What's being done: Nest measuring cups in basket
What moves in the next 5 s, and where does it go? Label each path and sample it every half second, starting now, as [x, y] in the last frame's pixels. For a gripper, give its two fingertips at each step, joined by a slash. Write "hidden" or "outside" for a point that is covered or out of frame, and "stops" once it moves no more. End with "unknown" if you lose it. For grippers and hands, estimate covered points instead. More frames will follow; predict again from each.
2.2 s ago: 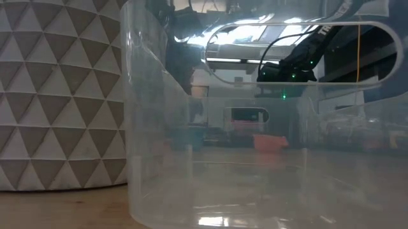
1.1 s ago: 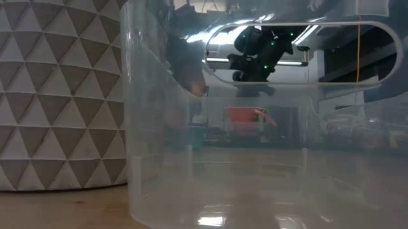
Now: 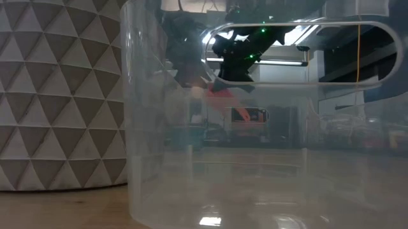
orange measuring cup: [225, 102] [225, 102] [225, 102] [224, 102] [223, 102] [222, 102] [225, 100] [233, 82] [243, 60] [245, 38] [247, 15]
robot's left gripper: [208, 83]/[211, 77] [207, 85]/[210, 80] [208, 82]/[209, 82] [208, 82]/[209, 82] [209, 82]/[209, 82] [208, 84]/[208, 84] [210, 83]/[210, 83] [224, 67]/[224, 67] [234, 49]/[234, 49] [226, 26]/[226, 26] [227, 4]/[227, 4]
robot's right gripper: [213, 90]/[213, 90] [212, 90]/[212, 89] [212, 90]/[212, 90] [212, 90]/[212, 89] [212, 91]/[211, 87] [217, 82]/[215, 78] [253, 59]/[253, 57] [289, 51]/[291, 53] [287, 44]/[289, 48] [287, 56]/[289, 60] [284, 33]/[284, 39]

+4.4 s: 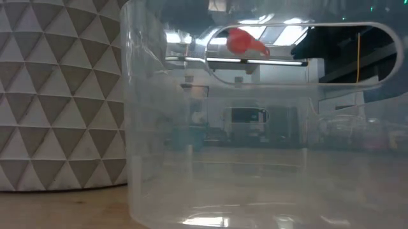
orange measuring cup: [244, 42] [246, 20] [247, 5] [246, 2] [246, 2] [246, 2] [247, 3] [247, 5] [242, 17] [229, 42] [215, 65]
robot's left gripper: [227, 32]/[227, 32] [226, 7]/[226, 7] outside outside outside outside outside outside [222, 23]/[223, 19] [201, 61]/[203, 58] [185, 85]/[187, 83]
robot's right gripper: [290, 53]/[293, 57] [285, 35]/[285, 42] [277, 14]/[276, 20] outside/[267, 5] outside outside outside outside [264, 13]/[264, 13] [254, 41]/[254, 41] [226, 56]/[226, 56]

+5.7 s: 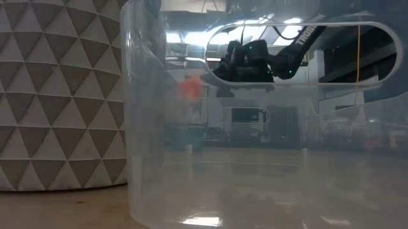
orange measuring cup: [192, 88] [191, 106] [191, 113] [191, 113] [191, 113] [191, 113] [191, 113] [191, 114] [191, 115] [192, 117] [193, 124]
clear plastic basket: [271, 112] [271, 112] [271, 112] [271, 112] [271, 112] [271, 112] [271, 112] [271, 112] [271, 112] [273, 112] [279, 114]
robot's right gripper: [201, 78]/[201, 78] [200, 94]/[200, 94] [201, 99]/[201, 99] [201, 99]/[201, 100] [201, 98]/[201, 100] [201, 103]/[201, 105] [202, 105]/[202, 107] [202, 105]/[202, 107] [200, 101]/[201, 103] [200, 100]/[201, 105] [204, 102]/[204, 108]

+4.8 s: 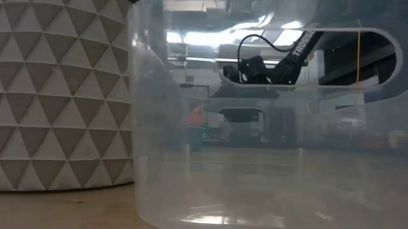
orange measuring cup: [193, 121] [193, 128] [193, 132] stops
clear plastic basket: [276, 113] [284, 116] [288, 117] stops
robot's right gripper: [203, 102]/[203, 108] [208, 100]/[209, 106] [216, 65]/[214, 71] [232, 7]/[227, 16] [266, 39]/[266, 48] [334, 11]/[332, 26] outside outside outside outside outside

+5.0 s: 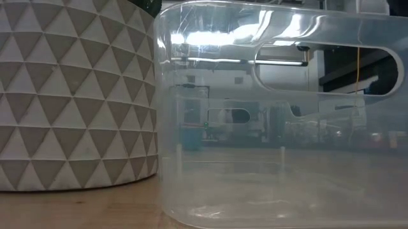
pink measuring cup: hidden hidden hidden hidden [305, 106] [266, 100] [241, 108] [224, 119] [209, 137] [198, 145] [197, 146]
robot's left gripper: [151, 74]/[152, 71] [151, 74]/[152, 71] [151, 74]/[152, 71] [151, 74]/[152, 71] [151, 73]/[152, 71] [154, 70]/[154, 67] [154, 70]/[154, 67] [154, 68]/[155, 65] [155, 68]/[155, 65] [155, 67]/[155, 64] [165, 43]/[165, 39]
robot's right gripper: outside outside outside outside [311, 105]/[310, 105] [253, 88]/[253, 88] [225, 95]/[224, 95] [215, 118]/[214, 118] [210, 120]/[206, 119] [211, 117]/[204, 115] [232, 67]/[225, 67]

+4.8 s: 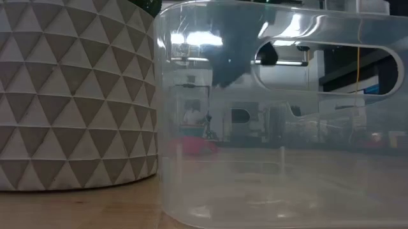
robot's left gripper: [161, 55]/[161, 51] [180, 28]/[180, 23] [195, 63]/[197, 59] [179, 97]/[183, 94] [177, 98]/[182, 95] [156, 104]/[161, 102] [144, 105]/[151, 102] [143, 96]/[151, 93] [137, 103]/[146, 102] [135, 117]/[144, 116] [137, 131]/[147, 130]
robot's right gripper: [223, 87]/[215, 86] [253, 60]/[246, 61] [280, 85]/[273, 85] [282, 107]/[276, 106] [282, 109]/[276, 108] [282, 109]/[276, 108] stops

